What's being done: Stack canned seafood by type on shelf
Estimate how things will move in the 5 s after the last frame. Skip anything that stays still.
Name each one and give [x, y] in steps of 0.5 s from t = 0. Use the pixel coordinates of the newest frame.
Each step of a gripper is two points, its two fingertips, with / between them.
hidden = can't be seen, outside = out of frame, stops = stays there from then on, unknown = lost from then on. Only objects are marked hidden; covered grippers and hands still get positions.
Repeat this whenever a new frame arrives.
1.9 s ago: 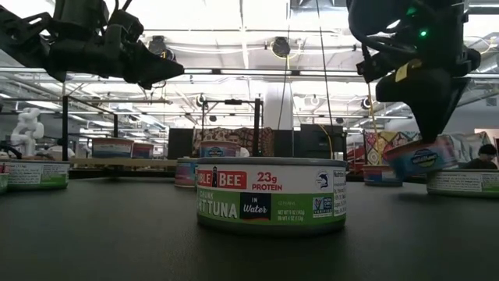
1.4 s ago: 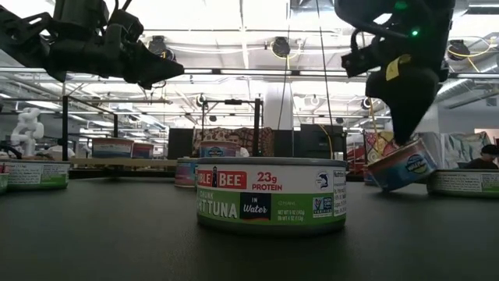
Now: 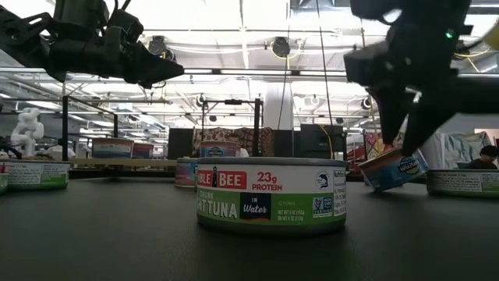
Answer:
blue Wild Planet can: [394, 168] [392, 172] [389, 178] [384, 174] [361, 155] [303, 116] [244, 101] [235, 110] [226, 119] [222, 125] [221, 130]
left gripper: [184, 70]/[182, 68] [184, 70]/[182, 68] [184, 70]/[182, 68] [184, 70]/[182, 68] [184, 73]/[181, 71] [182, 85]/[180, 83] [179, 97]/[177, 96] [178, 100]/[175, 98] [176, 103]/[174, 101] [177, 101]/[175, 100] [180, 97]/[177, 96]
right gripper: [406, 156]/[388, 146] [409, 168]/[394, 156] [404, 176]/[396, 165] [393, 169]/[391, 160] [366, 148]/[367, 141] [309, 106]/[311, 100] [250, 91]/[253, 86] [240, 101]/[243, 96] [229, 111]/[233, 107] [225, 98]/[229, 94] [224, 68]/[228, 65]

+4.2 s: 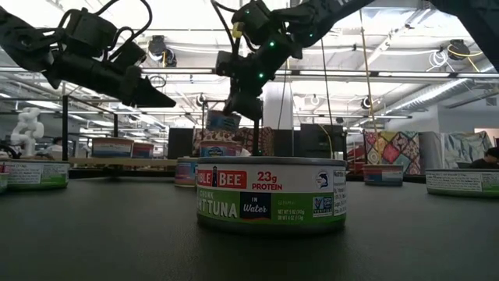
blue Wild Planet can: [223, 123] [222, 127] [221, 132] [220, 134] [220, 134] [220, 134] [222, 135] [223, 136] stops
left gripper: [175, 104]/[173, 102] [178, 99]/[176, 98] [181, 95]/[178, 94] [193, 98]/[191, 97] [219, 113]/[217, 112] [224, 123]/[222, 123] [221, 127]/[218, 126] [223, 125]/[220, 124] [225, 121]/[223, 120] [225, 117]/[223, 117] [216, 114]/[214, 114]
right gripper: [225, 116]/[229, 112] [225, 86]/[229, 82] [224, 56]/[228, 53] [252, 44]/[256, 41] [323, 57]/[325, 55] [352, 66]/[355, 66] [352, 67]/[354, 68] [350, 65]/[353, 66] [350, 65]/[352, 65] [348, 69]/[350, 69] [342, 92]/[343, 92]

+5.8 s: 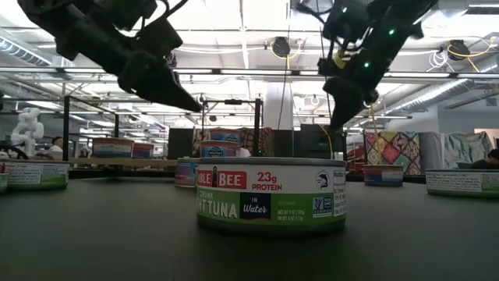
blue and pink pull-tab can: [200, 173] [200, 173] [201, 173] [202, 173] [202, 171] [199, 163] [203, 158] [227, 158] [248, 159] stops
left gripper: [201, 109]/[199, 109] [179, 154]/[177, 153] [168, 181]/[166, 179] [172, 182]/[172, 179] [174, 183]/[177, 180] [172, 184]/[174, 181] [173, 182]/[175, 179] [178, 163]/[181, 160] [186, 118]/[187, 117] [198, 101]/[196, 101] [213, 136]/[210, 135]
right gripper: [333, 130]/[331, 128] [268, 154]/[269, 152] [229, 169]/[231, 167] [229, 172]/[231, 169] [227, 170]/[229, 167] [217, 152]/[219, 150] [206, 137]/[209, 134] [210, 123]/[213, 121] [248, 112]/[251, 111] [273, 121]/[275, 120] [262, 140]/[264, 138]

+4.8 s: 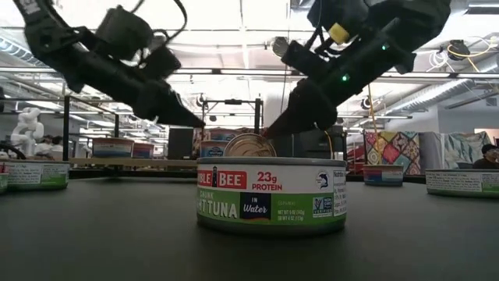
blue and pink pull-tab can: [250, 159] [250, 159] [242, 159] [251, 163] [261, 166] [269, 169] hidden hidden hidden hidden hidden
left gripper: [205, 125]/[203, 125] [224, 152]/[221, 151] [227, 162]/[225, 159] [221, 152]/[219, 150] [216, 142]/[213, 141] [212, 132]/[210, 132] [217, 122]/[214, 122] [211, 79]/[208, 78] [188, 49]/[186, 48] [176, 52]/[173, 50] [177, 75]/[174, 73]
right gripper: [263, 137]/[264, 135] [261, 145]/[263, 143] [257, 149]/[260, 147] [266, 151]/[266, 148] [276, 154]/[272, 149] [284, 147]/[278, 142] [288, 107]/[284, 102] [306, 83]/[300, 79] [310, 118]/[301, 109] [309, 153]/[296, 141] [304, 165]/[295, 155]

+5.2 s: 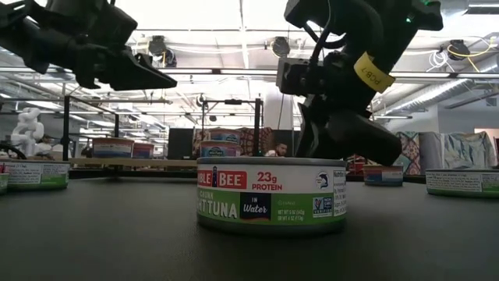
blue and pink pull-tab can: hidden hidden [277, 156] [247, 126] [227, 114] [219, 114] [219, 120] [219, 126] [219, 130] stops
right gripper: [302, 170]/[294, 160] [296, 163]/[291, 155] [282, 146]/[279, 139] [251, 118]/[250, 110] [230, 107]/[230, 101] [220, 108]/[222, 103] [220, 114]/[222, 109] [219, 119]/[222, 115] [218, 119]/[221, 115] [217, 114]/[221, 111] [221, 95]/[225, 93]

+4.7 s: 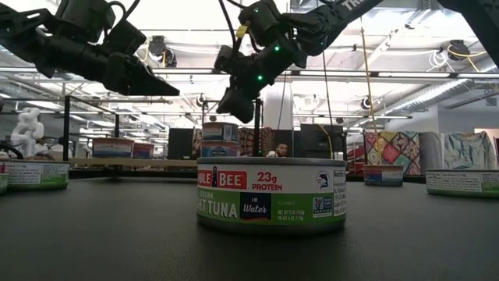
right gripper: [217, 112]/[221, 109] [225, 83]/[228, 82] [310, 80]/[313, 77] [368, 148]/[366, 145] [378, 165]/[375, 160] [390, 177]/[385, 167] [392, 182]/[388, 168] [383, 167]/[381, 159] [378, 163]/[377, 157] [378, 173]/[377, 162] [379, 182]/[377, 167]

